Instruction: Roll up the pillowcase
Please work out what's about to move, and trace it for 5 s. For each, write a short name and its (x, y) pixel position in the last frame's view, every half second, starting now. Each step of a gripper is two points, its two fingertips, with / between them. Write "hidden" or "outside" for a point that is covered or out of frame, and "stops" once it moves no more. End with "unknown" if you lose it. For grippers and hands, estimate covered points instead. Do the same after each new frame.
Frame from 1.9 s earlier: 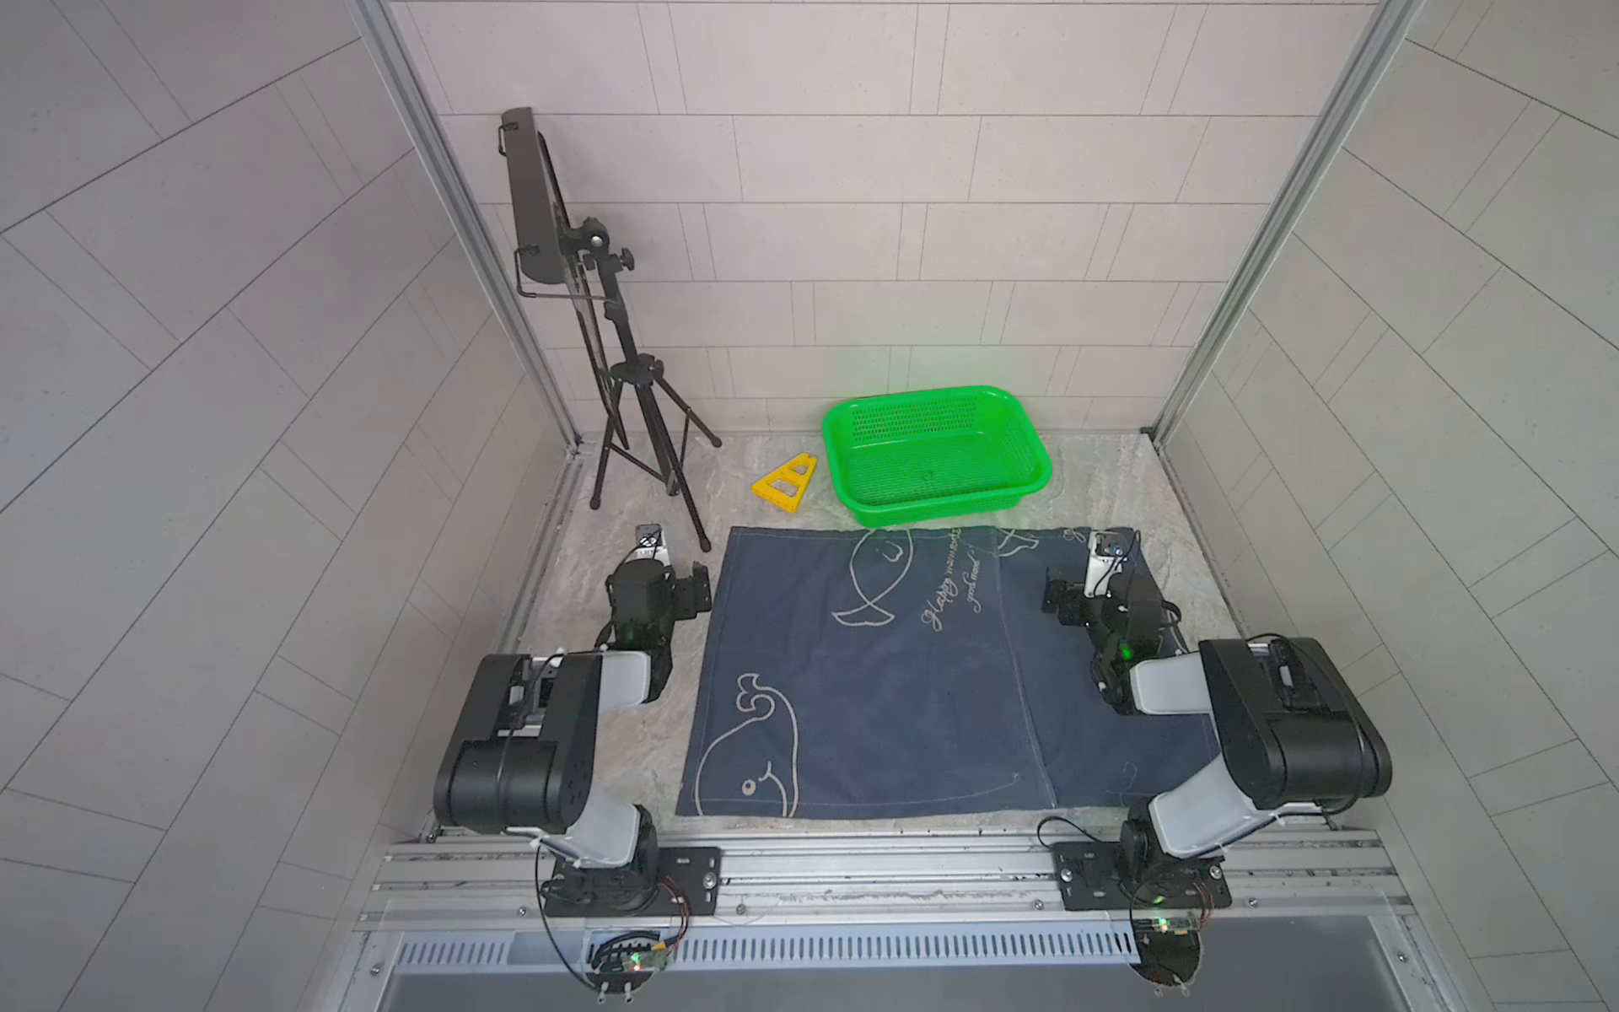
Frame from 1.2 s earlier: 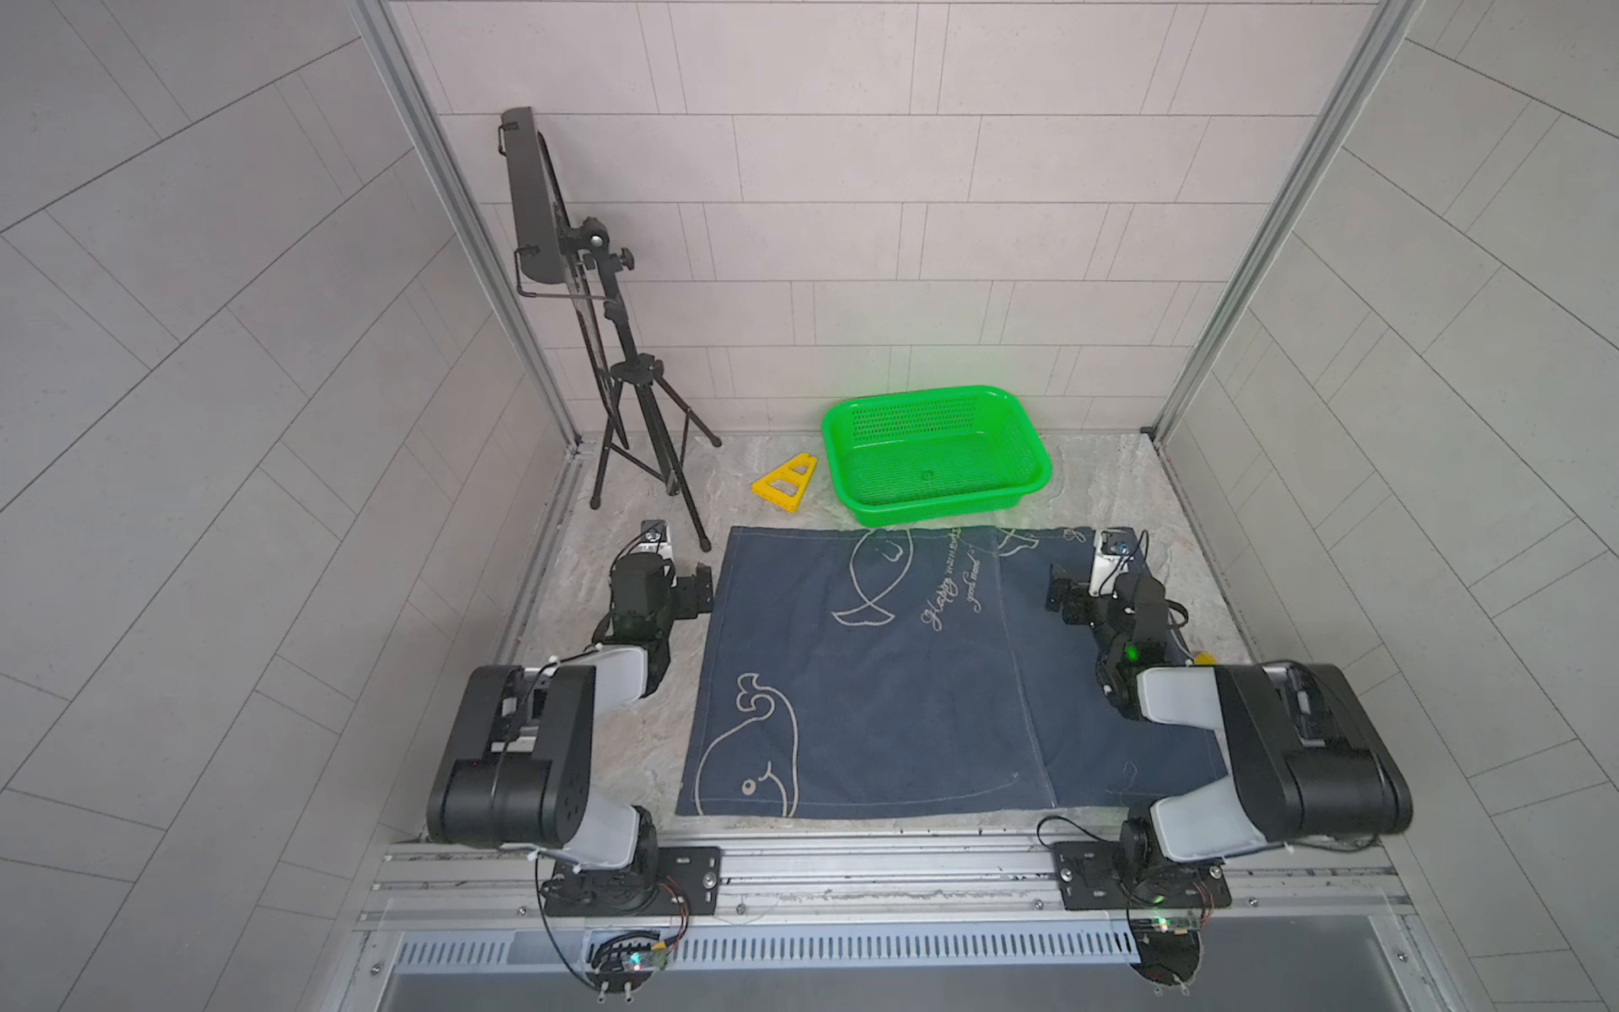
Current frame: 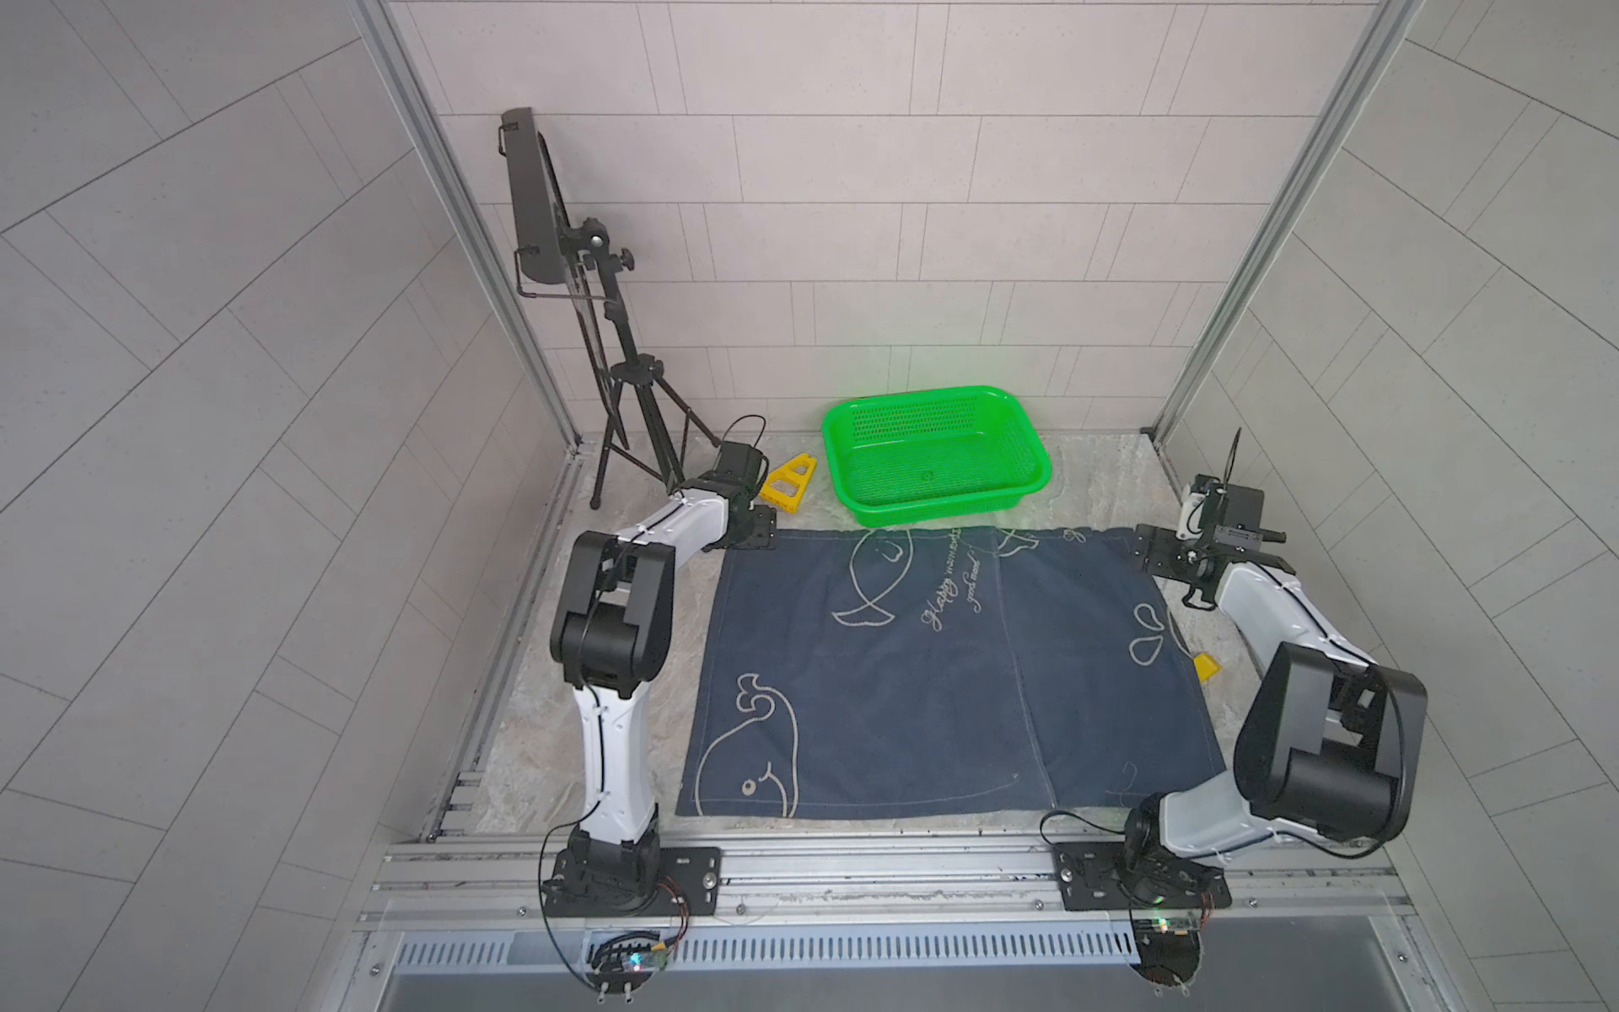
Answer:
dark blue pillowcase: (936, 670) (936, 670) (936, 668) (936, 668) (936, 668) (936, 668) (939, 661) (939, 660) (931, 592) (923, 574) (923, 615)
left gripper: (772, 516)/(764, 541) (774, 514)/(766, 539) (774, 514)/(764, 536) (772, 522)/(764, 536) (772, 524)/(764, 536) (772, 524)/(764, 534) (768, 515)/(762, 527) (754, 514)/(749, 526) (758, 458)/(752, 472) (751, 463)/(746, 478) (736, 544)/(731, 557)
right gripper: (1138, 531)/(1141, 567) (1128, 526)/(1128, 557) (1128, 516)/(1128, 544) (1132, 514)/(1132, 540) (1109, 508)/(1109, 531) (1109, 516)/(1109, 531) (1131, 512)/(1131, 525) (1154, 524)/(1154, 536) (1155, 480)/(1155, 495) (1151, 491)/(1151, 506) (1138, 587)/(1141, 602)

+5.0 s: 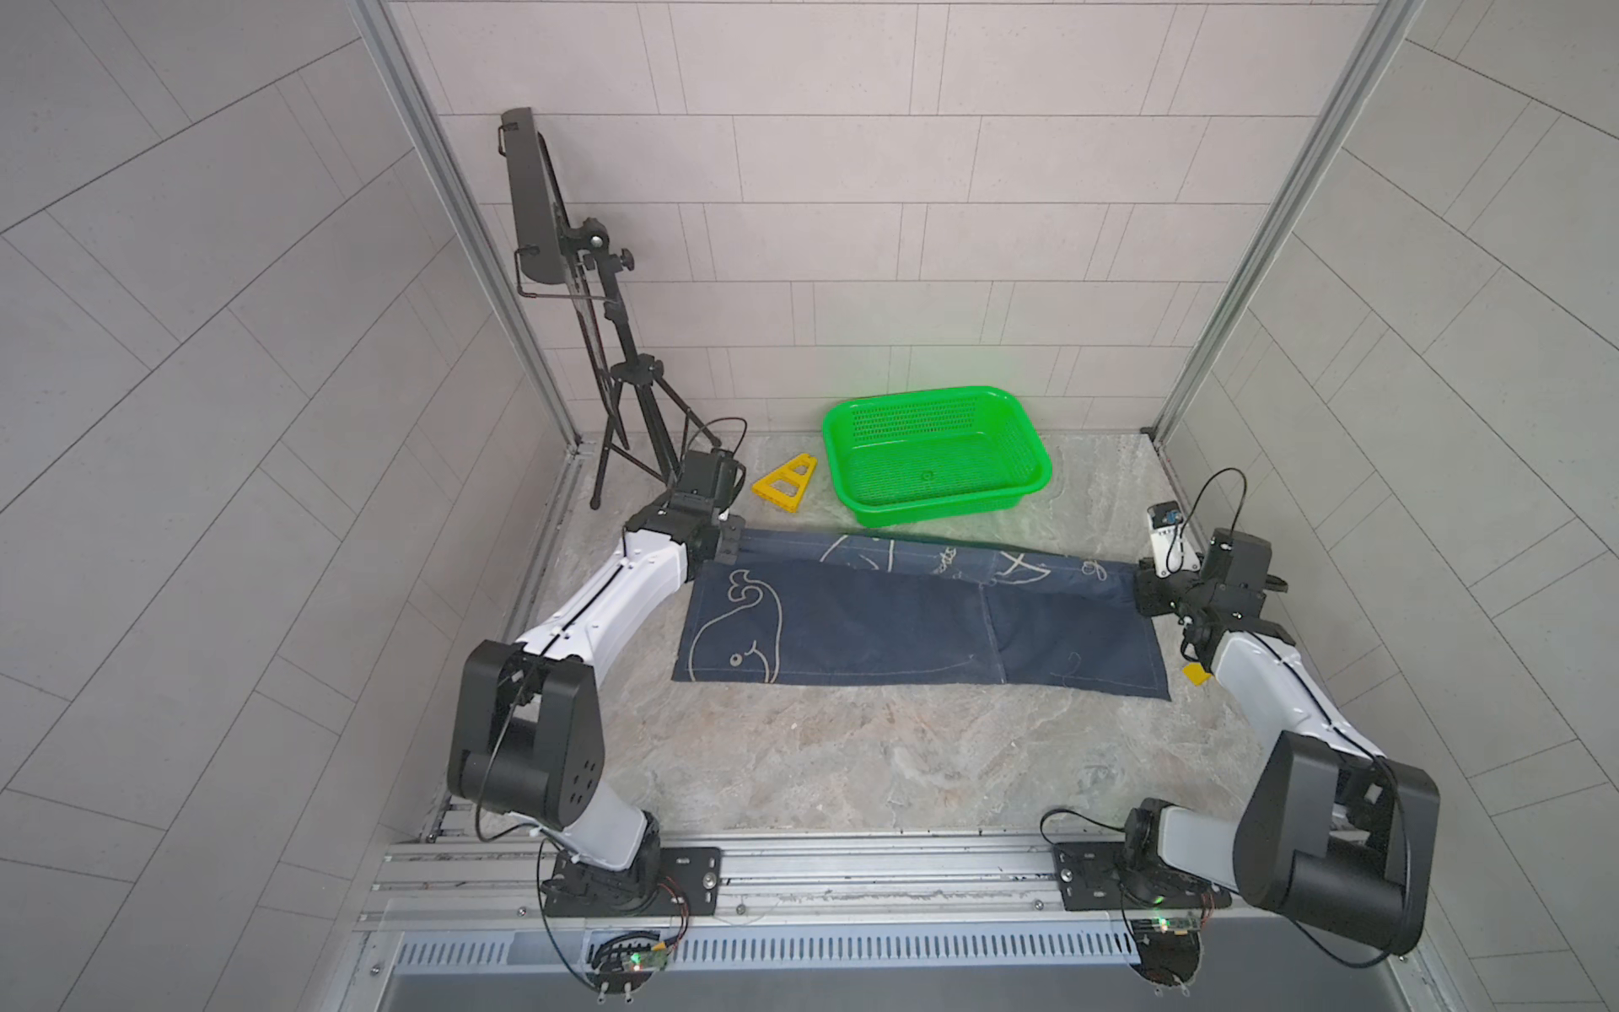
left gripper: (736, 544)/(731, 557) (741, 612)/(736, 625) (740, 631)/(735, 644) (733, 641)/(728, 654) (729, 660)/(724, 670) (724, 663)/(718, 673) (766, 566)/(759, 578) (772, 488)/(766, 501) (748, 530)/(743, 543) (734, 608)/(728, 620) (729, 649)/(722, 662)
right gripper: (1138, 587)/(1141, 602) (1138, 630)/(1141, 643) (1141, 645)/(1144, 658) (1143, 660)/(1146, 673) (1141, 686)/(1146, 698) (1141, 686)/(1146, 698) (1148, 591)/(1151, 604) (1141, 511)/(1143, 524) (1139, 562)/(1141, 574) (1140, 635)/(1143, 647) (1141, 670)/(1145, 683)

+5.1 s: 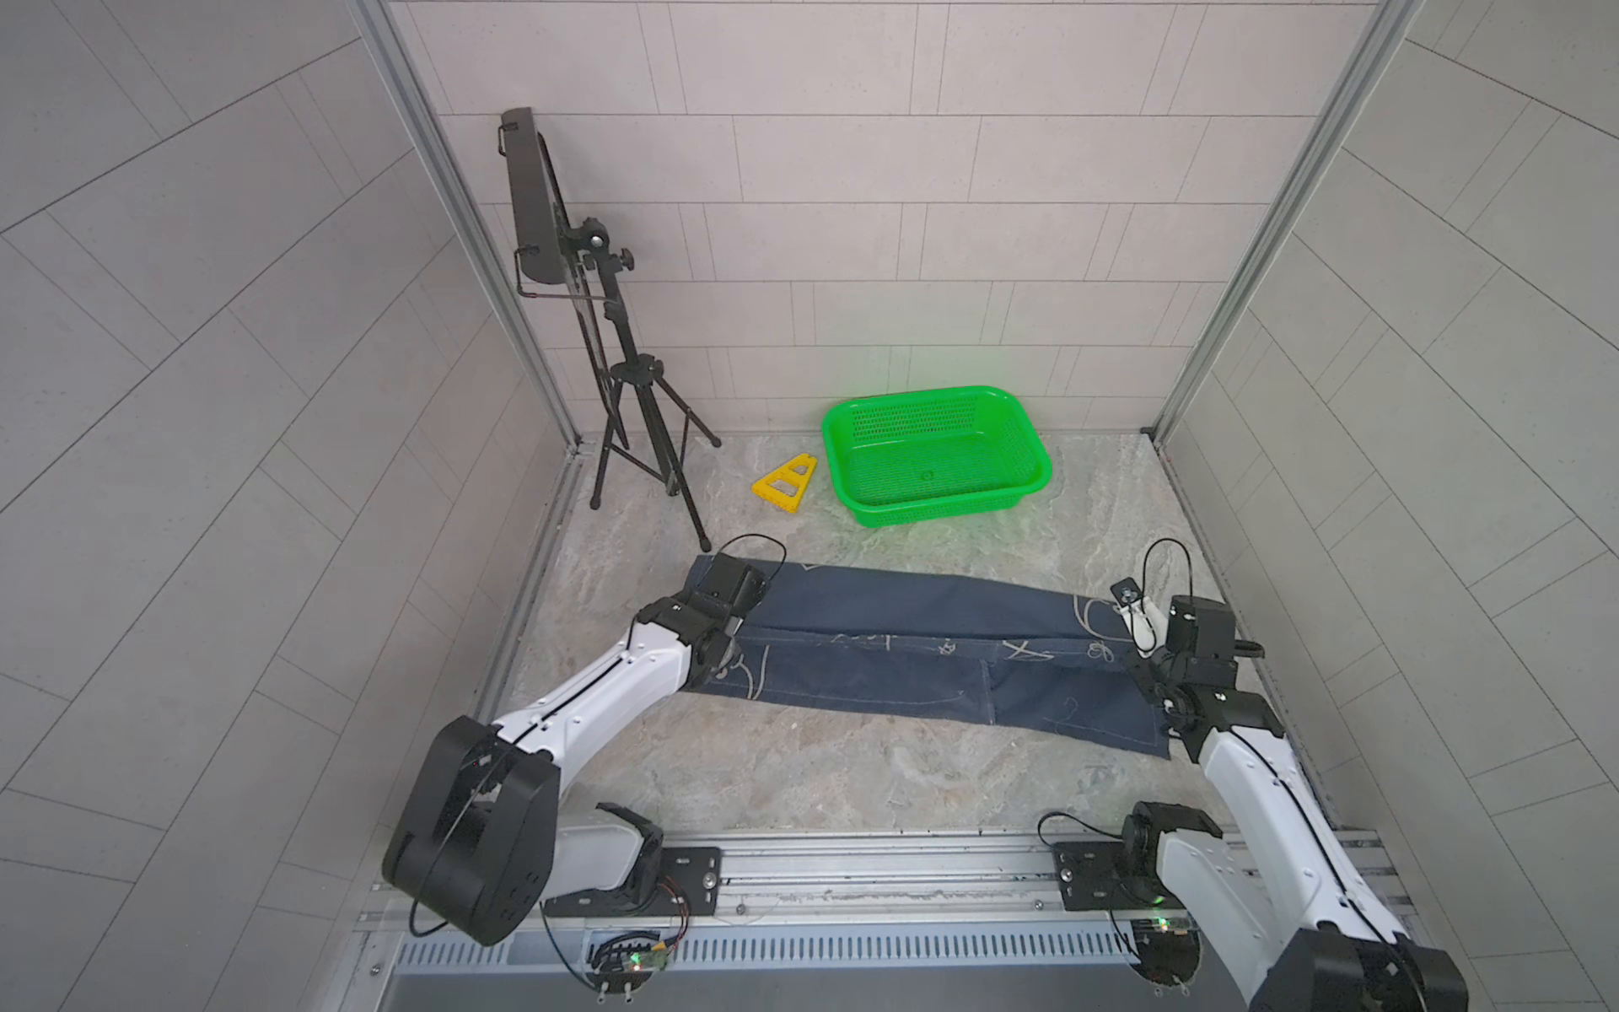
left gripper: (729, 655)/(721, 668) (724, 655)/(717, 668) (720, 669)/(712, 679) (709, 687)/(702, 699) (731, 663)/(708, 691) (761, 660)/(736, 686) (740, 658)/(713, 676) (715, 655)/(690, 671) (758, 611)/(738, 637) (870, 615)/(850, 645) (918, 644)/(897, 673)
right gripper: (1141, 676)/(1146, 688) (1143, 676)/(1148, 688) (1140, 700)/(1147, 713) (1136, 722)/(1146, 735) (1121, 688)/(1149, 721) (1040, 718)/(1073, 746) (1040, 728)/(1073, 751) (1073, 729)/(1108, 751) (1105, 654)/(1121, 688) (1124, 634)/(1127, 666) (1116, 644)/(1118, 672)

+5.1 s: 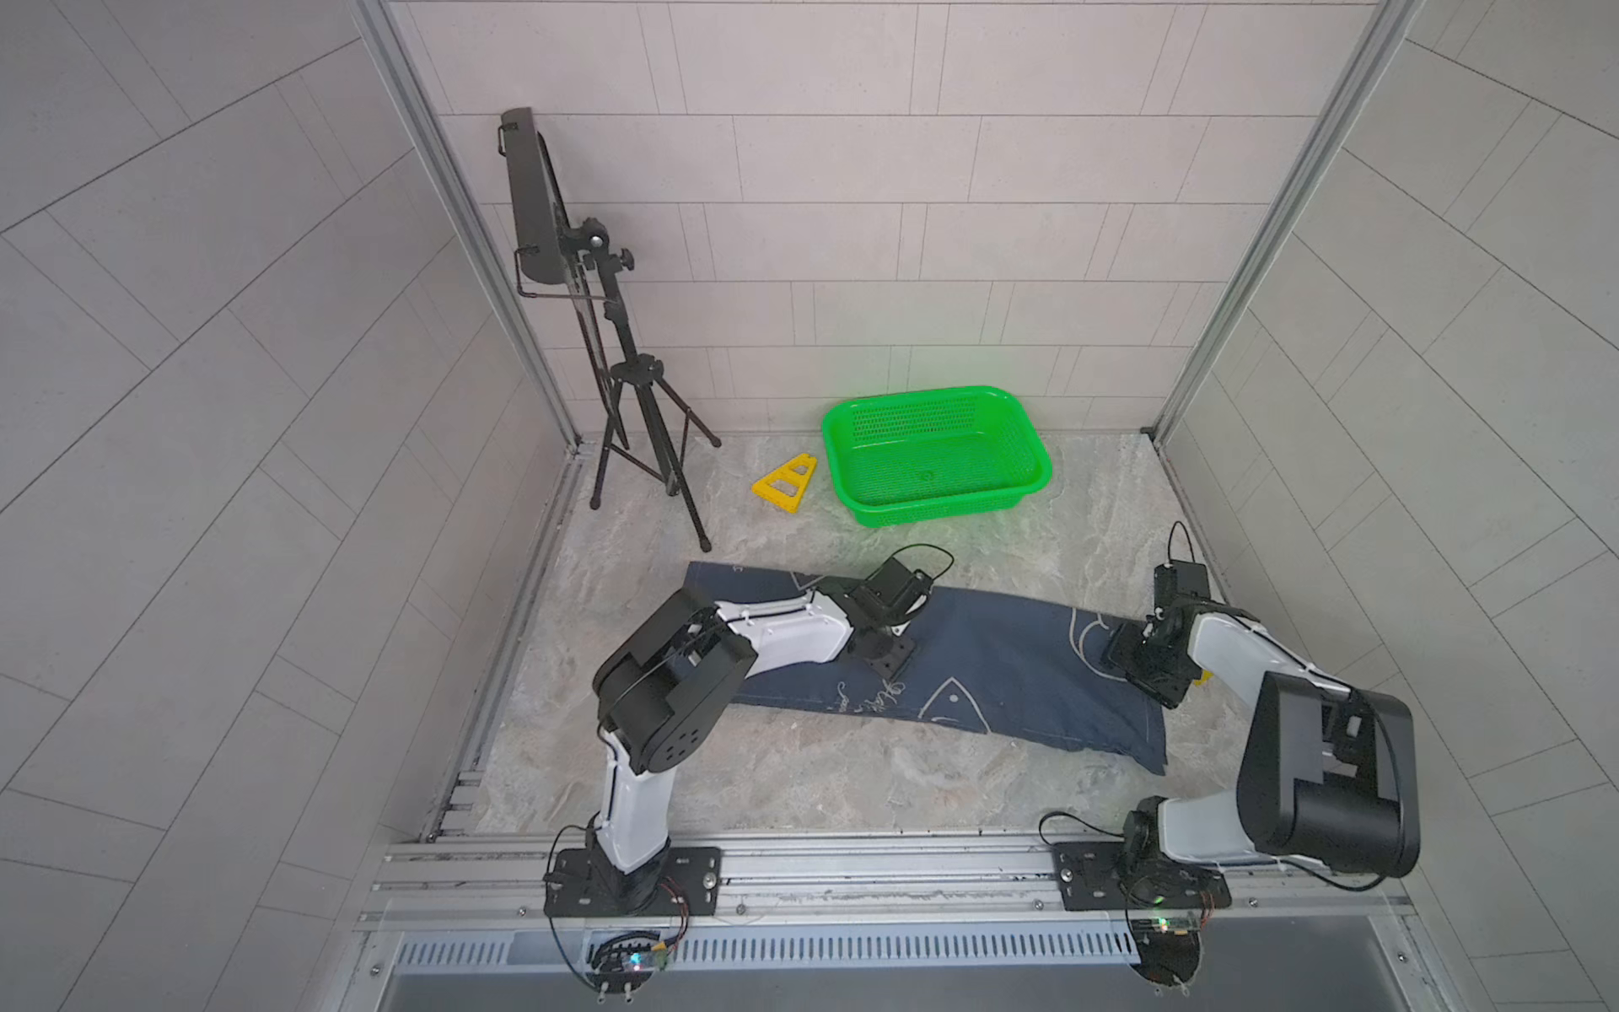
dark blue pillowcase: (918, 655) (859, 662) (842, 658) (842, 658) (842, 658) (842, 657) (840, 652) (828, 650) (808, 650) stops
left gripper: (911, 650)/(890, 678) (853, 657)/(835, 680) (892, 656)/(869, 683) (962, 666)/(936, 693) (1006, 688)/(976, 713) (1004, 686)/(976, 709) (992, 671)/(962, 697) (938, 654)/(908, 682) (912, 659)/(884, 687) stops
right gripper: (1110, 645)/(1113, 673) (1086, 624)/(1086, 648) (1083, 631)/(1086, 660) (1075, 646)/(1079, 673) (1073, 641)/(1075, 664) (1070, 637)/(1073, 655) (1050, 612)/(1053, 630) (1000, 602)/(1006, 619) (958, 600)/(966, 615) (945, 596)/(956, 613) (949, 581)/(961, 601)

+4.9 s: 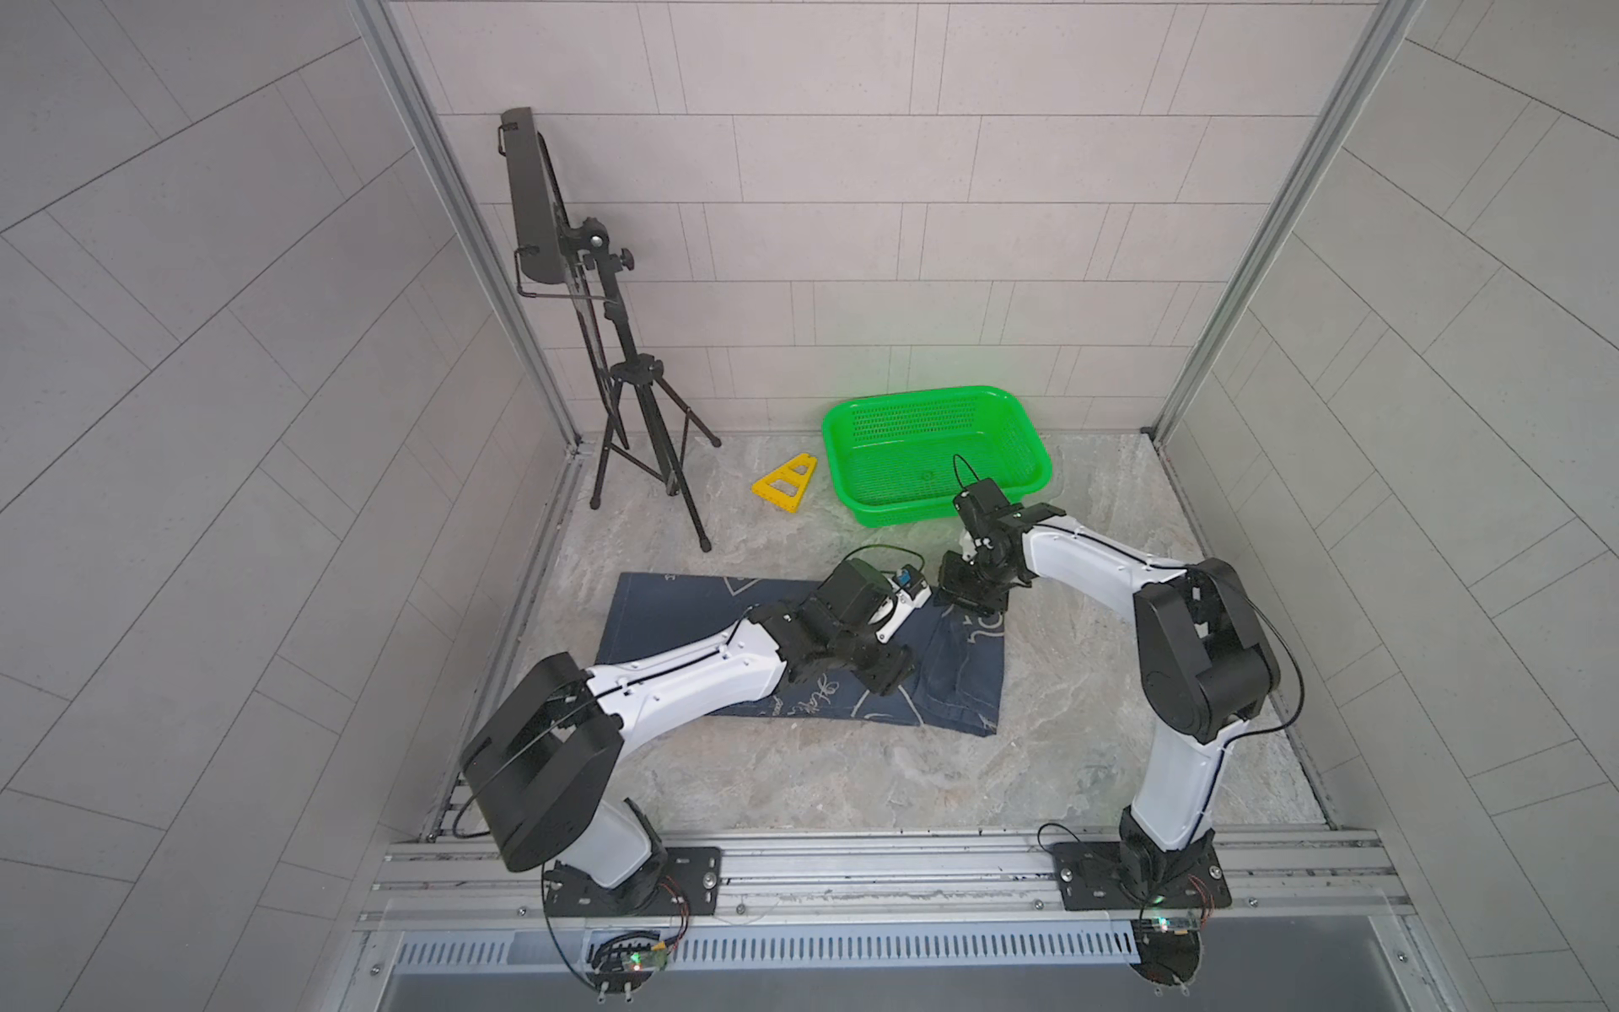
left gripper: (911, 665)/(883, 693) (965, 644)/(938, 677) (950, 671)/(924, 692) (936, 670)/(917, 687) (934, 677)/(917, 695) (930, 685)/(912, 703) (926, 683)/(908, 703) (926, 683)/(908, 703) (926, 683)/(908, 703) (928, 681)/(911, 701) (952, 631)/(930, 658)
right gripper: (944, 584)/(956, 605) (982, 556)/(994, 579) (979, 556)/(994, 577) (976, 557)/(991, 579) (976, 563)/(991, 584) (979, 574)/(994, 594) (979, 579)/(994, 599) (990, 586)/(1002, 609) (984, 606)/(997, 631) (991, 591)/(1004, 614) (996, 644)/(1023, 669)

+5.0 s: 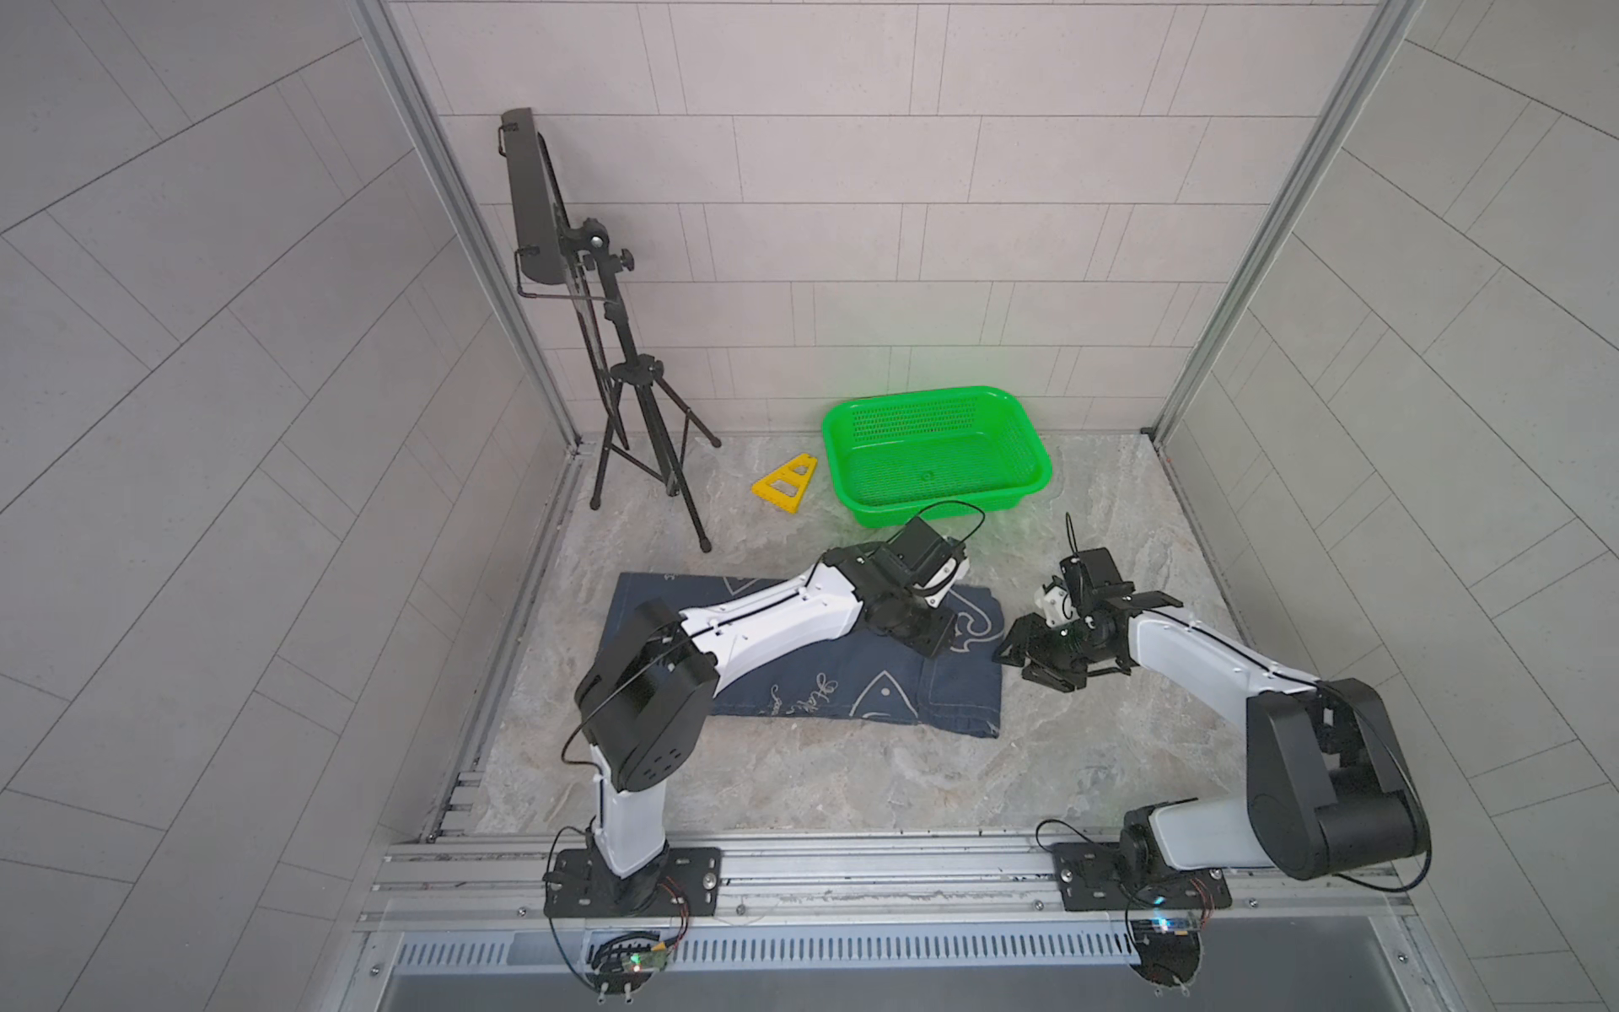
dark blue pillowcase: (799, 650) (799, 650) (799, 650) (799, 650) (793, 645) (776, 645) (758, 645) stops
left gripper: (954, 627)/(931, 655) (966, 620)/(948, 643) (956, 622)/(939, 645) (954, 616)/(936, 639) (879, 601)/(864, 629) (827, 617)/(812, 647) (823, 638)/(807, 666) (837, 650)/(819, 678) (863, 660)/(845, 688) (885, 673)/(866, 696) (898, 681)/(878, 701)
right gripper: (997, 648)/(1025, 673) (992, 638)/(1019, 665) (984, 632)/(1007, 655) (988, 631)/(1001, 644) (970, 607)/(980, 622) (906, 603)/(916, 618) (872, 610)/(882, 626) (863, 599)/(877, 617) (875, 572)/(898, 589) stops

